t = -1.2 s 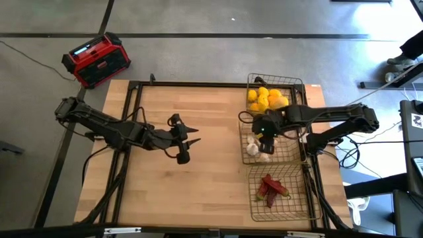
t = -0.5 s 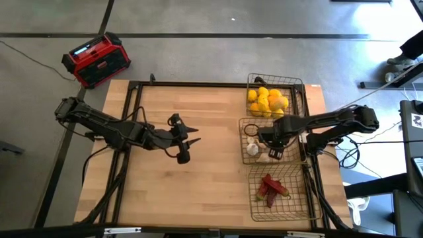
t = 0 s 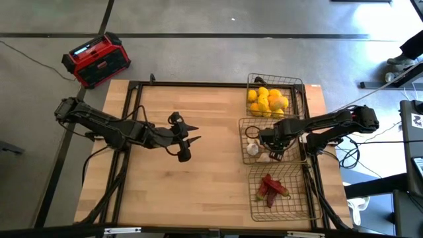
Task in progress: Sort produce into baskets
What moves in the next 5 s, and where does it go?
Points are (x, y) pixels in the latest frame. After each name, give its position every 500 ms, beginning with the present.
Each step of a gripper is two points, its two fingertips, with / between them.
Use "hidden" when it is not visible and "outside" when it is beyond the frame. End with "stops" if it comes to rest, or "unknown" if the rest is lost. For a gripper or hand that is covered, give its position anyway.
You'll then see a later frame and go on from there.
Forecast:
robot's left gripper: (199, 129)/(201, 136) (199, 129)/(201, 136) (202, 135)/(202, 138) (200, 138)/(200, 138) (186, 128)/(186, 128) (176, 129)/(176, 129) (170, 128)/(170, 128) stops
robot's right gripper: (277, 149)/(281, 140) (275, 143)/(279, 133) (261, 130)/(263, 122) (264, 124)/(264, 122) (272, 120)/(272, 120) (271, 126)/(271, 125) (264, 132)/(264, 131) (262, 134)/(262, 134) (262, 133)/(262, 132) (266, 131)/(266, 131) (266, 131)/(266, 131)

